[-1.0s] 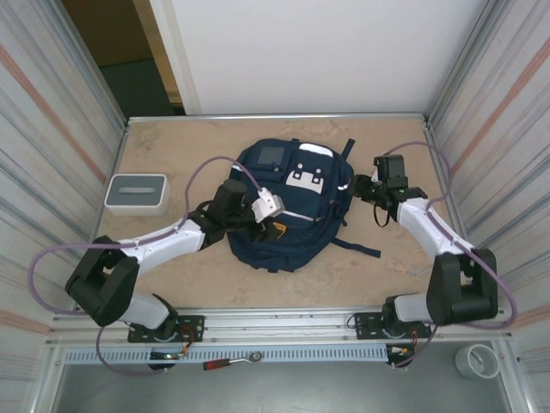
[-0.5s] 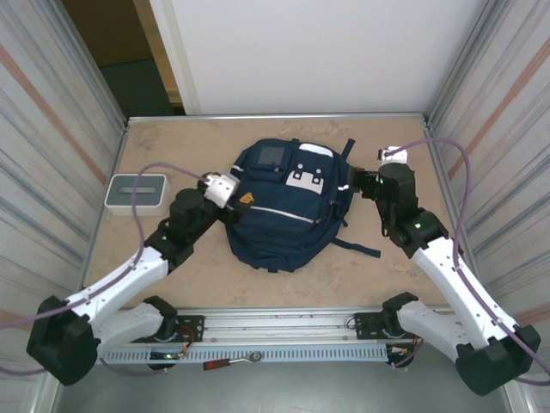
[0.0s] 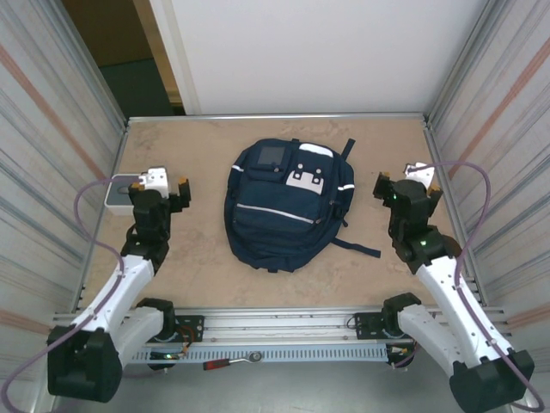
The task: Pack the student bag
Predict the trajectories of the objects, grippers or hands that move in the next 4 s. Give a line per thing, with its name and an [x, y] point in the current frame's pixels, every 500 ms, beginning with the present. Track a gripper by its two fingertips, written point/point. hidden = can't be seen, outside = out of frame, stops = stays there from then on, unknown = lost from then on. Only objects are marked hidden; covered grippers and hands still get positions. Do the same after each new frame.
robot's left gripper: [145, 182]/[179, 180] [164, 194]/[194, 195] [166, 191]/[195, 192] stops
robot's right gripper: [390, 175]/[426, 185] [383, 205]/[414, 212] [379, 191]/[409, 197] [370, 191]/[399, 196] stops

